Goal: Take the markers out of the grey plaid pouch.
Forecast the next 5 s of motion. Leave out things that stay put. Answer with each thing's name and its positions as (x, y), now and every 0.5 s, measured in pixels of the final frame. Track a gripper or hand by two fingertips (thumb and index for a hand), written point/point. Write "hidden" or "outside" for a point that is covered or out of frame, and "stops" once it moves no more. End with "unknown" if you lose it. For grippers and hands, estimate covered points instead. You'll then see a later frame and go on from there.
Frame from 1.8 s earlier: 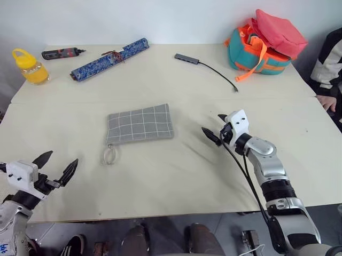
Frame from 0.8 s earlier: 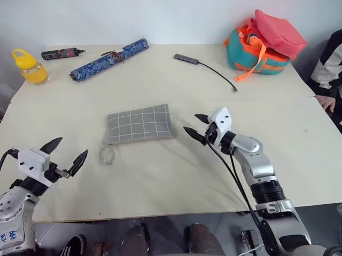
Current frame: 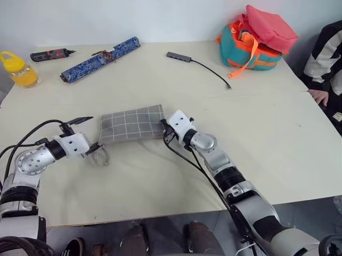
grey plaid pouch: (133, 125) (133, 124) (137, 124) (142, 123) (147, 122) (151, 122) (151, 124) (152, 126) (156, 126) (164, 124) (167, 124)
left gripper: (94, 117)/(103, 143) (113, 128)/(114, 144) (117, 132)/(116, 142) (118, 131)/(118, 141) (116, 126)/(122, 141) (113, 122)/(125, 140) (122, 128)/(128, 139) (123, 131)/(127, 137) (129, 133)/(131, 138) (144, 135)/(143, 140) (147, 134)/(145, 140)
right gripper: (161, 120)/(162, 124) (163, 121)/(165, 125) (165, 110)/(160, 126) (166, 109)/(160, 126) (166, 115)/(165, 126) (166, 118)/(169, 124) (166, 121)/(169, 126) (169, 116)/(168, 126) (167, 120)/(163, 135) (158, 138)/(154, 153) (152, 147)/(147, 155)

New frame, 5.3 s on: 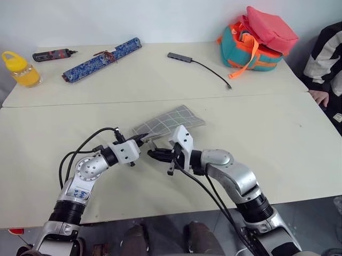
grey plaid pouch: (168, 123) (161, 130) (158, 132) (158, 132) (162, 131) (165, 131) (167, 132) (170, 133) (172, 133) (175, 133) (183, 131)
left gripper: (149, 133)/(147, 139) (140, 139)/(137, 146) (131, 140)/(128, 147) (132, 139)/(129, 147) (138, 139)/(135, 146) (143, 140)/(140, 147) (146, 141)/(142, 147) (147, 141)/(145, 147) (146, 139)/(147, 145) (149, 138)/(152, 142) (163, 140)/(165, 143)
right gripper: (149, 150)/(147, 153) (177, 139)/(175, 143) (205, 131)/(204, 136) (217, 129)/(214, 140) (189, 131)/(187, 139) (175, 138)/(174, 141) (167, 139)/(167, 142) (168, 134)/(166, 142) (172, 127)/(169, 139) (166, 129)/(165, 136) (176, 130)/(176, 136)
human hand: (326, 106)/(316, 106) (326, 106)/(316, 106) (324, 105)/(315, 105) (324, 104)/(314, 104) (324, 105)/(314, 105) (325, 106)/(316, 106) (326, 106)/(316, 106) (325, 105)/(315, 105) (322, 104)/(313, 104) (321, 103)/(311, 102) (320, 102)/(311, 102)

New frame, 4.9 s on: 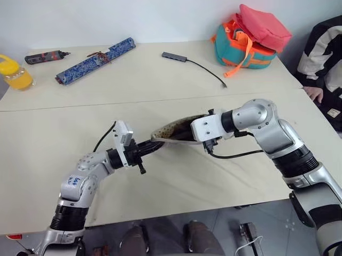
grey plaid pouch: (183, 131) (183, 130) (181, 127) (178, 121) (168, 113) (153, 109) (154, 113) (160, 116) (170, 117) (182, 123) (183, 123)
green highlighter marker: hidden hidden hidden hidden (180, 111) (192, 108) (215, 119) (214, 122) hidden hidden hidden
left gripper: (163, 140)/(165, 142) (165, 143)/(166, 145) (163, 137)/(164, 140) (157, 125)/(158, 128) (143, 118)/(145, 121) (123, 114)/(126, 117) (127, 118)/(129, 120) (134, 121)/(137, 123) (145, 125)/(148, 127) (160, 131)/(162, 134) (161, 133)/(164, 136)
right gripper: (176, 130)/(176, 135) (175, 131)/(174, 138) (173, 127)/(173, 133) (172, 117)/(173, 121) (177, 109)/(177, 115) (198, 106)/(197, 114) (218, 106)/(213, 118) (202, 97)/(195, 112) (168, 115)/(169, 119) (167, 125)/(168, 129) (171, 123)/(170, 130)

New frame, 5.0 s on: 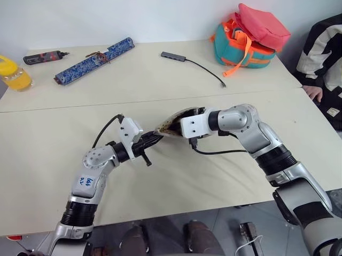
grey plaid pouch: (183, 123) (185, 122) (187, 125) (184, 124) (179, 122) (185, 127) (192, 136) (194, 140) (196, 142) (188, 133) (169, 111)
red-capped marker: hidden hidden hidden hidden hidden hidden hidden hidden hidden (190, 134) (173, 100)
left gripper: (161, 133)/(164, 136) (163, 134)/(165, 136) (168, 135)/(170, 139) (169, 138)/(170, 140) (164, 134)/(165, 137) (169, 138)/(171, 141) (176, 142)/(178, 144) (176, 145)/(177, 147) (176, 148)/(177, 150) (168, 138)/(170, 140) (146, 121)/(148, 123)
right gripper: (171, 123)/(170, 130) (172, 126)/(172, 131) (176, 129)/(177, 133) (175, 126)/(176, 133) (171, 122)/(170, 131) (176, 126)/(176, 132) (185, 130)/(186, 136) (183, 138)/(184, 144) (181, 143)/(182, 147) (183, 130)/(184, 134) (170, 98)/(171, 105)

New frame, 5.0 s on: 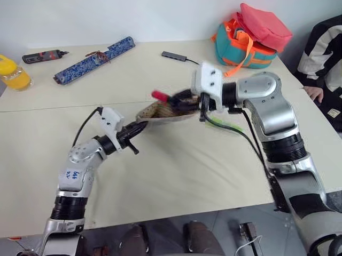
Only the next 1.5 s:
grey plaid pouch: (169, 111) (107, 97) (103, 121) (110, 125)
red-capped marker: (173, 100) (194, 119) (201, 134) (201, 134)
left gripper: (146, 121)/(148, 123) (79, 105)/(84, 111) (90, 133)/(94, 144) (96, 140)/(115, 159)
right gripper: (170, 98)/(171, 105) (190, 117)/(190, 122) (199, 130)/(198, 140) (191, 110)/(182, 133)

